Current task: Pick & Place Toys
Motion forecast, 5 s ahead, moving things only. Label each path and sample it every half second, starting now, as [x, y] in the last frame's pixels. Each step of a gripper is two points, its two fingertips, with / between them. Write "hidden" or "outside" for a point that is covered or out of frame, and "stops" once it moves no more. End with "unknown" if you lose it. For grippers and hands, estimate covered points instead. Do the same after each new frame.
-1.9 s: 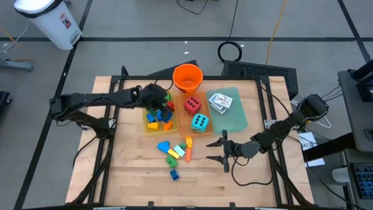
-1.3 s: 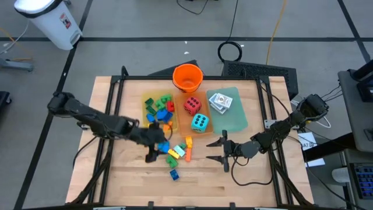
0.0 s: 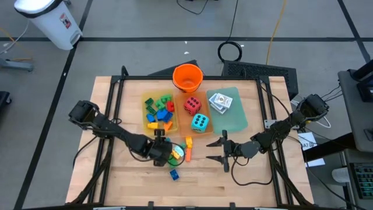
blue triangular block: [165, 143] [165, 142] [164, 141] [163, 146] hidden [162, 146] [162, 146] [163, 147] [158, 127] [153, 110] [153, 106]
robot's left gripper: [167, 144]/[167, 150] [166, 141]/[167, 145] [168, 145]/[168, 145] [170, 156]/[170, 156] [163, 146]/[164, 147] [155, 144]/[163, 151] [158, 144]/[165, 150] [158, 147]/[162, 151] [157, 132]/[160, 136] [149, 110]/[154, 113] [150, 106]/[156, 109]

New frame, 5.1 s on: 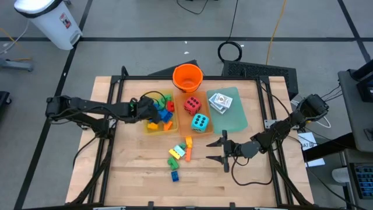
long yellow block: [174, 153] [174, 153] [174, 153] [174, 153] [174, 153] [174, 153] [174, 153] [173, 151] [165, 138] [154, 126] hidden
robot's left gripper: [150, 105]/[156, 109] [159, 108]/[166, 116] [173, 134]/[174, 145] [179, 160]/[176, 173] [179, 146]/[178, 158] [176, 146]/[175, 158] [175, 152]/[174, 157] [175, 150]/[175, 155] [168, 136]/[169, 140] [154, 124]/[155, 127] [153, 126]/[154, 129]

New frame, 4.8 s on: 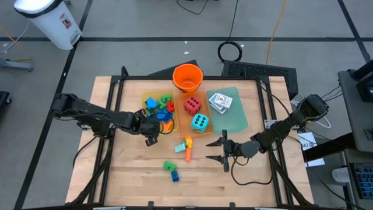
chunky yellow block: [189, 142] [189, 142] [189, 142] [189, 142] [190, 142] [190, 142] [191, 143] [192, 146] [200, 150] [205, 154] [205, 154]
long orange block: [188, 155] [188, 155] [188, 155] [188, 155] [188, 156] [189, 157] [189, 160] [189, 163] stops
light blue flat block: [180, 148] [180, 148] [180, 148] [180, 148] [171, 149] [158, 150] stops
robot's left gripper: [153, 125]/[155, 128] [152, 123]/[155, 131] [159, 123]/[163, 135] [159, 122]/[162, 133] stops
robot's right gripper: [206, 155]/[206, 146] [206, 155]/[206, 146] [206, 155]/[206, 146] [189, 153]/[190, 149] [182, 146]/[182, 146] [184, 149]/[184, 149] [187, 151]/[187, 151] [189, 145]/[189, 145] [197, 154]/[197, 154] [207, 155]/[207, 153] [203, 159]/[206, 147]

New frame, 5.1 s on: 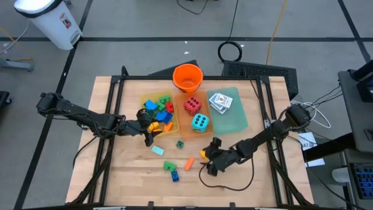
chunky yellow block: [205, 155] [206, 156] [208, 157] [209, 158] [209, 157] [203, 150] [197, 140] [193, 133] [188, 127] [173, 119] [164, 122]
robot's left gripper: [159, 121]/[163, 131] [159, 121]/[163, 131] [159, 121]/[163, 131] [159, 121]/[163, 131] [160, 121]/[165, 130] [170, 125]/[174, 132] [191, 134]/[195, 142] [195, 132]/[199, 140] [197, 134]/[198, 137] [173, 115]/[176, 119] [164, 121]/[167, 124]
robot's right gripper: [201, 162]/[203, 150] [204, 162]/[205, 152] [208, 163]/[209, 154] [208, 162]/[210, 153] [208, 159]/[209, 156] [202, 152]/[203, 148] [196, 142]/[197, 138] [194, 140]/[195, 136] [195, 139]/[196, 135] [207, 147]/[209, 137] [211, 146]/[213, 138]

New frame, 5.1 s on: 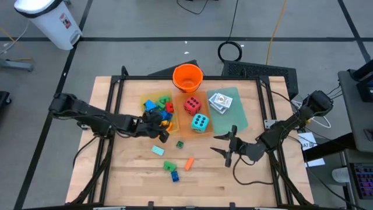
chunky yellow block: [164, 123] [168, 124] [171, 126] stops
long orange block: [189, 163] [189, 163] [189, 163] [189, 163] [189, 163] [190, 165] [190, 165] [190, 165] [191, 158] [192, 147] [191, 144]
robot's left gripper: [166, 122]/[169, 125] [169, 123]/[173, 128] [169, 122]/[174, 128] [167, 118]/[172, 126] [167, 121]/[172, 130] [167, 122]/[172, 131] [167, 122]/[173, 130] [168, 122]/[173, 130] [170, 122]/[175, 131] [186, 136]/[187, 148] [188, 136]/[188, 148]
robot's right gripper: [211, 146]/[213, 138] [211, 147]/[213, 138] [211, 147]/[213, 138] [208, 149]/[210, 140] [192, 170]/[190, 160] [192, 168]/[190, 160] [193, 166]/[191, 161] [193, 166]/[192, 163] [194, 162]/[194, 160] [197, 144]/[197, 142] [193, 143]/[193, 141]

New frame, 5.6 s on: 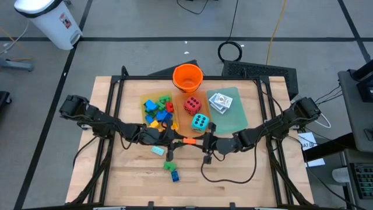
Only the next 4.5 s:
long orange block: [189, 141] [162, 118] [152, 121] [150, 124] stops
small dark green block: [180, 145] [180, 145] [180, 145] [180, 145] [180, 145] [180, 145] hidden hidden hidden [194, 144]
robot's left gripper: [188, 139]/[188, 143] [162, 118]/[164, 122] [150, 120]/[153, 123] [151, 120]/[156, 125] [158, 119]/[162, 125] stops
robot's right gripper: [192, 143]/[193, 140] [198, 143]/[200, 135] [199, 142]/[200, 134] [198, 142]/[200, 134] [187, 148]/[188, 140] [179, 145]/[179, 145] [179, 145]/[179, 145] [180, 146]/[180, 146] [189, 159]/[189, 159] [192, 155]/[192, 148]

